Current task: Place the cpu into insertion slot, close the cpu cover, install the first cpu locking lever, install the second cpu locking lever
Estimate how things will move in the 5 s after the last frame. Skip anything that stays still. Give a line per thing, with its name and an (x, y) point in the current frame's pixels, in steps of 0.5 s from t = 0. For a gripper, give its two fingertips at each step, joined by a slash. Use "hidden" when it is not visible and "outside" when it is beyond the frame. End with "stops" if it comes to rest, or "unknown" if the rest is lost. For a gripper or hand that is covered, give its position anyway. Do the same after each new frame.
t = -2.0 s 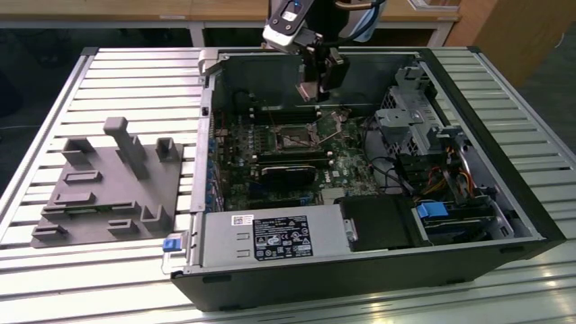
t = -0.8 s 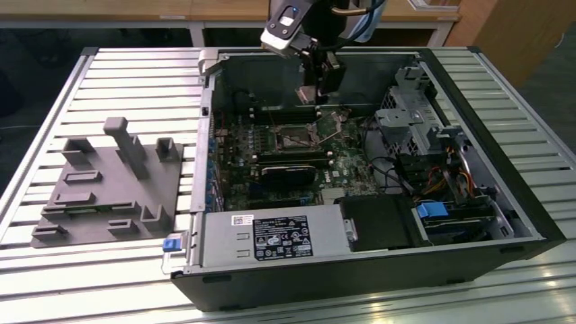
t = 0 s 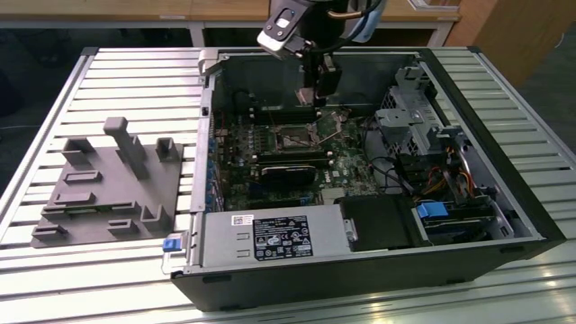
silver square CPU: (309, 96) (307, 98) (307, 98) (307, 99) (307, 100) (307, 101) (307, 102) (307, 103) (306, 105) stops
gripper: (317, 116)/(310, 99) (315, 117)/(309, 100) (315, 118)/(308, 101) (314, 118)/(308, 102) (314, 119)/(309, 102) (314, 120)/(309, 104) (313, 122)/(309, 105) (313, 123)/(309, 106) (313, 124)/(309, 107) stops

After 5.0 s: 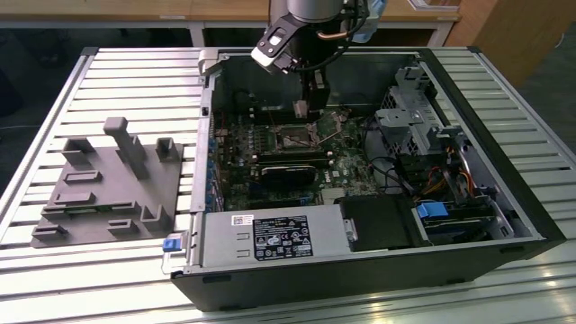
silver square CPU: (305, 109) (304, 111) (303, 112) (303, 114) (302, 115) (301, 117) (301, 119) (300, 121) (299, 123) stops
gripper: (312, 127)/(308, 111) (311, 129)/(307, 112) (310, 131)/(306, 114) (309, 132)/(306, 115) (308, 133)/(305, 116) (307, 135)/(304, 118) (307, 137)/(303, 120) (306, 138)/(302, 122) (305, 140)/(301, 124) stops

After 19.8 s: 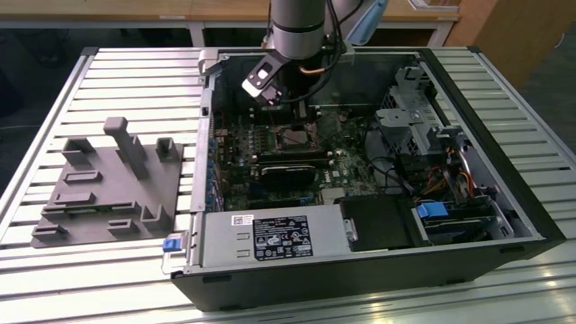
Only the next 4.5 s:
gripper: (298, 136)/(298, 136) (298, 135)/(298, 135) (299, 132)/(299, 132) (299, 128)/(299, 128) (300, 127)/(300, 127) (306, 127)/(306, 126) (307, 127)/(307, 126) (307, 126)/(307, 125) (312, 125)/(312, 125) (319, 125)/(319, 125)

